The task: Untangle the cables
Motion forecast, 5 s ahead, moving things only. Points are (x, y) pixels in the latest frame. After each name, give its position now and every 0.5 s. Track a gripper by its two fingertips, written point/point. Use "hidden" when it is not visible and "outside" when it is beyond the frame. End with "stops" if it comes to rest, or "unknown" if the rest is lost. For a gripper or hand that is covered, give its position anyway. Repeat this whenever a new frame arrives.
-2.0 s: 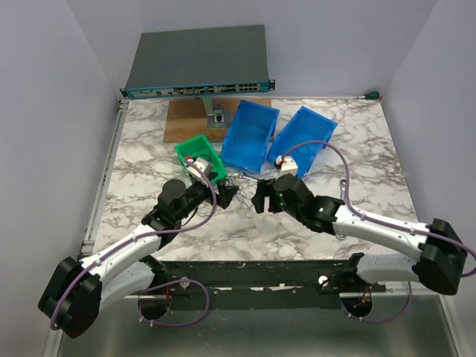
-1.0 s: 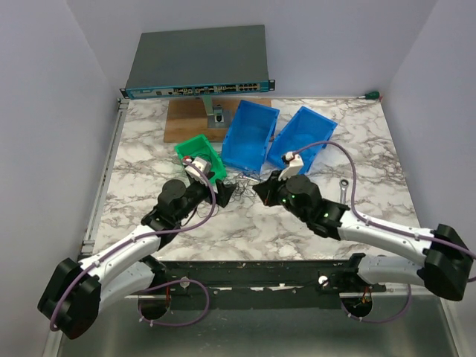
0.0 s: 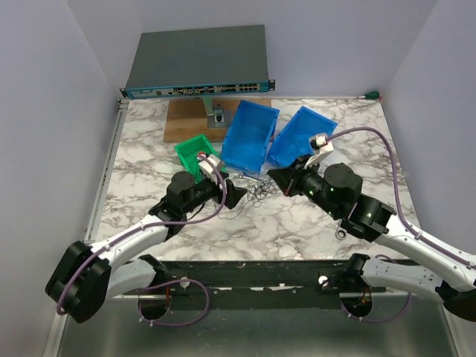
thin black cable: (260, 190) (260, 185) (264, 173) (286, 159) (311, 157) (308, 170) (313, 177) (286, 186) (282, 206) (278, 211) (275, 210)
thin black cable: (248, 196) (253, 189) (254, 177) (260, 167) (245, 166) (245, 180) (254, 185) (246, 190) (236, 193) (232, 194) (230, 194)
robot's left gripper: (230, 175)/(247, 189) (246, 180)/(260, 197) (253, 183)/(253, 183) (240, 176)/(240, 176) (191, 171)/(192, 171) (170, 176)/(170, 176) (182, 173)/(182, 173) (205, 173)/(205, 173) (191, 171)/(191, 171) (184, 171)/(184, 171) (176, 172)/(176, 172)
robot's right gripper: (270, 170)/(270, 170) (268, 168)/(268, 168) (267, 170)/(267, 170) (360, 135)/(360, 135) (416, 143)/(417, 143) (439, 153)/(439, 153) (417, 148)/(418, 148) (336, 161)/(337, 161) (344, 178)/(368, 191) (282, 198)/(308, 193) (265, 205)/(287, 200)

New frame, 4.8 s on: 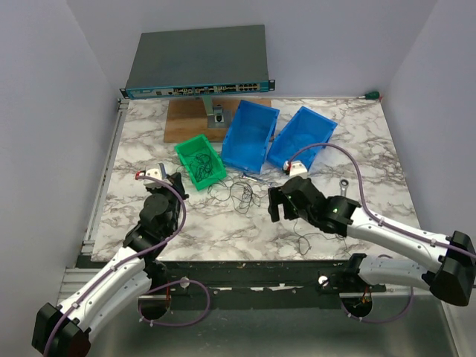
thin black cable: (275, 210) (275, 210) (275, 210) (291, 198) (309, 194) (326, 194) (325, 190) (310, 185) (304, 186) (305, 190) (306, 193)
thin black cable: (231, 194) (230, 194) (229, 194) (242, 181) (247, 182) (242, 187) (242, 186) (260, 182) (275, 180) (273, 178) (257, 178)
robot's left gripper: (178, 172)/(178, 172) (176, 173)/(176, 173) (176, 173)/(177, 173) (173, 173)/(173, 173) (159, 181)/(159, 181) (143, 191)/(144, 190) (123, 197)/(123, 197) (200, 169)/(225, 177) (268, 170)/(284, 190) (289, 167)/(300, 178) (268, 175)/(268, 175)
robot's right gripper: (270, 208)/(293, 202) (265, 208)/(288, 202) (265, 199)/(283, 194) (295, 182)/(295, 182) (351, 173)/(352, 173) (386, 176)/(386, 177) (399, 174)/(399, 174) (342, 146)/(342, 146) (326, 147)/(326, 147) (324, 149)/(324, 149) (344, 154)/(345, 154)

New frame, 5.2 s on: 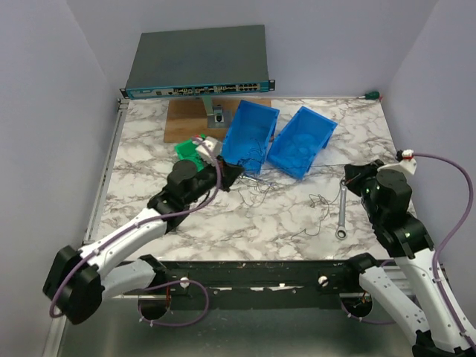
thin black cable: (306, 195) (320, 192) (320, 194) (305, 198) (296, 204) (293, 207) (289, 209) (286, 211) (281, 213) stops
thin black cable: (251, 178) (210, 195) (178, 192) (171, 193) (172, 194) (175, 195) (192, 199) stops
robot's left gripper: (241, 167)/(241, 167) (180, 184)/(181, 184) (140, 205)/(141, 204) (133, 205)/(133, 205) (132, 205)/(133, 204) (131, 208)/(135, 203) (130, 215)/(147, 194) (155, 203)/(175, 187) (179, 208)/(202, 196) stops
robot's right gripper: (351, 166)/(351, 166) (375, 167)/(375, 167) (391, 169)/(391, 169) (361, 167)/(361, 168) (347, 175)/(347, 176) (338, 182)/(338, 182) (323, 176)/(344, 188) (283, 188)/(302, 189) (250, 207)/(268, 198) (260, 204)/(270, 200) (264, 195)/(265, 195)

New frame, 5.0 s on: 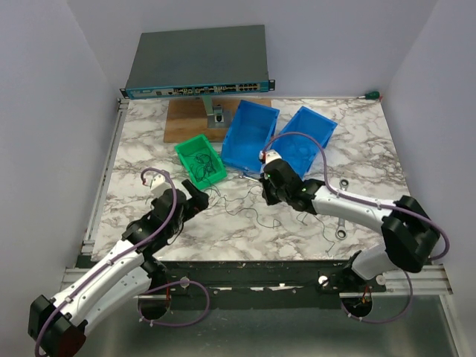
thin black cable: (279, 213) (278, 213) (279, 213) (280, 214) (280, 215) (281, 216) (282, 216) (284, 214) (295, 208) (305, 210) (303, 211)
robot's left gripper: (186, 206)/(206, 195) (196, 204)/(215, 192) (203, 203)/(221, 190) (215, 200)/(226, 182) (223, 200)/(230, 184) (211, 193)/(211, 192) (208, 203)/(216, 182) (223, 199)/(223, 199) (159, 191)/(159, 191) (130, 210)/(130, 210) (148, 203)/(149, 202)
robot's right gripper: (264, 194)/(264, 194) (265, 187)/(266, 187) (265, 190)/(265, 190) (266, 193)/(266, 193) (266, 196)/(266, 195) (268, 195)/(268, 195) (269, 195)/(269, 195) (269, 195)/(269, 195) (298, 184)/(298, 184) (317, 182)/(317, 182) (273, 184)/(273, 184)

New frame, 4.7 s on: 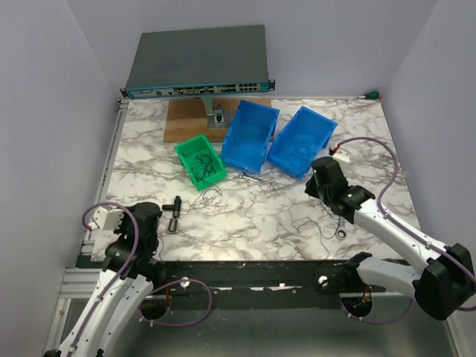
thin black cable: (309, 212) (298, 210) (287, 208) (275, 206) (272, 209) (271, 209) (270, 210) (264, 214) (262, 215) (256, 217) (248, 216)
robot's left gripper: (137, 205)/(137, 204) (151, 203)/(151, 203) (153, 202)/(153, 202) stops
robot's right gripper: (309, 184)/(309, 184) (247, 170)/(247, 170) (244, 141)/(245, 141) (269, 193)/(269, 193) (266, 197)/(291, 192) (278, 195)/(301, 198) (265, 202)/(285, 203) (259, 217)/(281, 212) (258, 221)/(280, 212) (254, 219)/(265, 214) (259, 211)/(259, 211)

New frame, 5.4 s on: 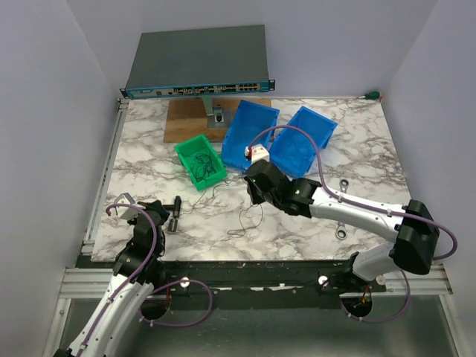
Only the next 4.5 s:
thin black cable: (242, 204) (240, 169) (242, 144) (238, 166) (235, 185) (229, 194) (233, 212) (241, 188) (243, 167) (243, 152)
robot's right gripper: (250, 189)/(250, 189) (250, 146)/(250, 146) (258, 115)/(259, 115) (242, 125)/(243, 125) (228, 172)/(228, 171) (222, 168)/(222, 168) (229, 206)/(229, 206) (231, 166)/(232, 165) (258, 136)/(258, 136) (252, 124)/(252, 124)

